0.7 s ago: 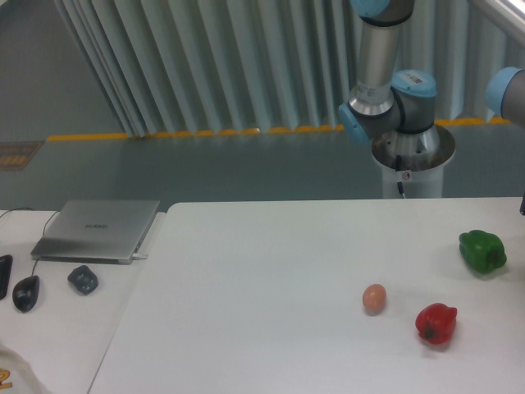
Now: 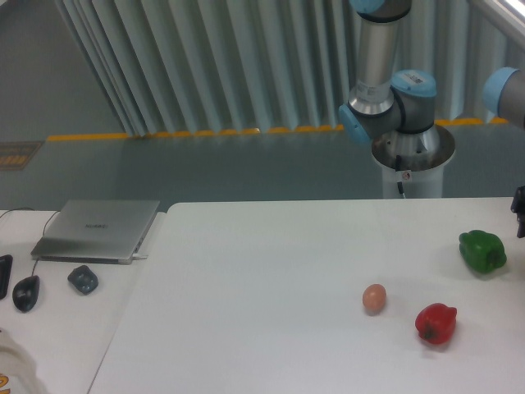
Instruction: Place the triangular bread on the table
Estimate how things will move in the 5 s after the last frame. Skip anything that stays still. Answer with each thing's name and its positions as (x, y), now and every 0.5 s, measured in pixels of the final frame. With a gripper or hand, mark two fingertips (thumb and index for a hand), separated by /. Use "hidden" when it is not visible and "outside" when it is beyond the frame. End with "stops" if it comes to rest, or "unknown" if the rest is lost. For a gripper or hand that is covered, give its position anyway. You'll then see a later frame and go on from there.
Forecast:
triangular bread: hidden hidden hidden hidden hidden hidden hidden hidden (523, 258) (514, 270) (497, 291)
red bell pepper: (436, 323) (436, 323) (436, 323) (436, 323) (436, 323) (436, 323) (436, 323) (436, 323) (436, 323) (425, 324) (407, 324)
human hand: outside outside (6, 286)/(10, 276) (15, 281)/(24, 272) (16, 284)/(26, 274) (16, 284)/(24, 275) (12, 286)/(19, 278) (14, 285)/(21, 276) stops
gripper: outside/(519, 237) outside outside outside outside outside outside outside outside (518, 255)/(513, 250) (522, 276)/(487, 247)

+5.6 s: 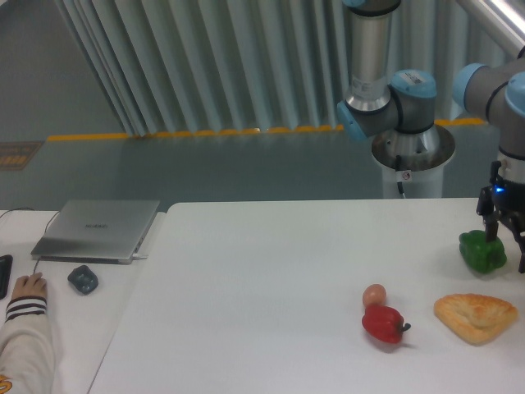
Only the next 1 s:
gripper: (523, 270)/(490, 242) outside/(514, 211) outside

